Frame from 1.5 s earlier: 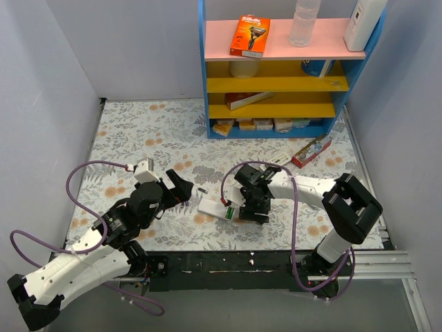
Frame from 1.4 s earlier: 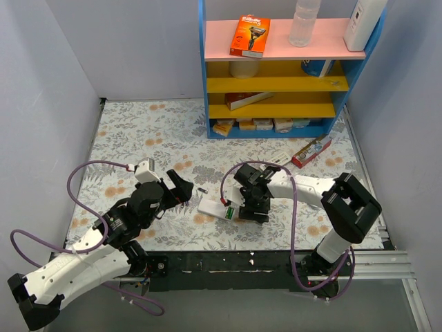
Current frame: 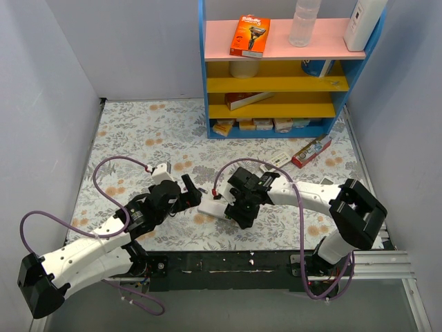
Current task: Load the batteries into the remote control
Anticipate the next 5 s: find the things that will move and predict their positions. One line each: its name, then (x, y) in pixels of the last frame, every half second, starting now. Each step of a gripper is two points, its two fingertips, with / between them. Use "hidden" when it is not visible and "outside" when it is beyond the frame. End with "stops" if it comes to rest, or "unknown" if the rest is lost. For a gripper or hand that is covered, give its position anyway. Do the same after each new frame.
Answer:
robot's left gripper: (177, 199)/(200, 192) (176, 198)/(198, 189) (167, 197)/(189, 186) (167, 196)/(188, 186) (167, 196)/(188, 186) (166, 196)/(188, 186) (167, 196)/(188, 186) (167, 196)/(189, 186) (168, 197)/(189, 187) (168, 197)/(190, 187) (175, 198)/(197, 191)
robot's right gripper: (242, 227)/(245, 216) (233, 218)/(238, 208) (231, 219)/(237, 209) (231, 218)/(236, 208) (231, 218)/(235, 207) (231, 216)/(235, 205) (232, 219)/(235, 208) (232, 219)/(235, 208) (230, 220)/(235, 208) (226, 221)/(232, 208) (230, 208)/(243, 200)

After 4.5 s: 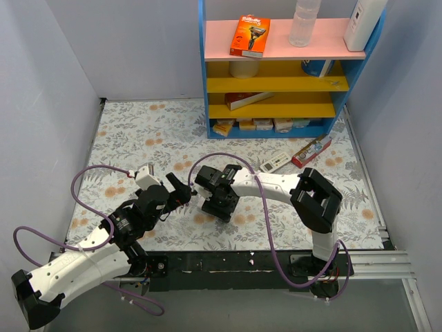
robot's left gripper: (168, 197)/(190, 187) (174, 197)/(196, 190) (192, 199)/(215, 197) (193, 196)/(212, 196) (197, 201)/(212, 200) (197, 209)/(211, 208) (198, 211)/(211, 209) (199, 214)/(211, 212) (201, 217)/(211, 215) stops
robot's right gripper: (226, 221)/(232, 208) (229, 208)/(241, 199) (240, 214)/(253, 215) (240, 212)/(248, 214) (238, 214)/(245, 217) (234, 214)/(240, 216) (232, 207)/(239, 208) (233, 209)/(240, 210) (233, 210)/(239, 210) stops

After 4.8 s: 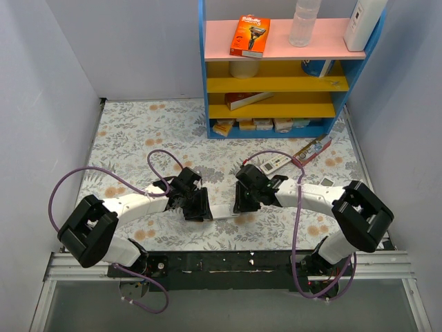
robot's left gripper: (204, 220)/(212, 218) (201, 220)/(214, 217) (197, 216)/(215, 212) (193, 213)/(211, 209) (195, 213)/(211, 210) (198, 213)/(210, 211) (199, 215)/(209, 213) (201, 217)/(210, 214) (202, 219)/(212, 216) (205, 226)/(217, 223) (205, 214)/(224, 210)
robot's right gripper: (234, 210)/(240, 211) (233, 213)/(238, 212) (231, 214)/(237, 213) (229, 212)/(237, 211) (230, 209)/(238, 208) (229, 211)/(236, 211) (230, 212)/(235, 212) (229, 211)/(235, 212) (229, 211)/(234, 211) (230, 210)/(235, 209) (230, 199)/(241, 197)

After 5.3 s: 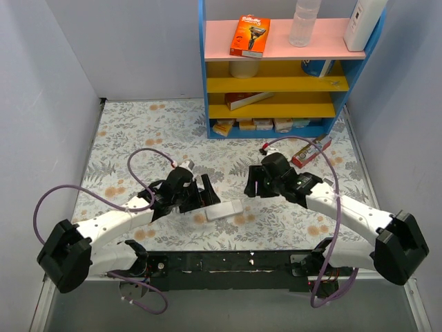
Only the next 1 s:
robot's left gripper: (198, 205)/(219, 199) (144, 155)/(168, 144) (89, 146)/(116, 132)
robot's right gripper: (245, 191)/(259, 190) (291, 154)/(315, 158) (318, 142)/(343, 149)

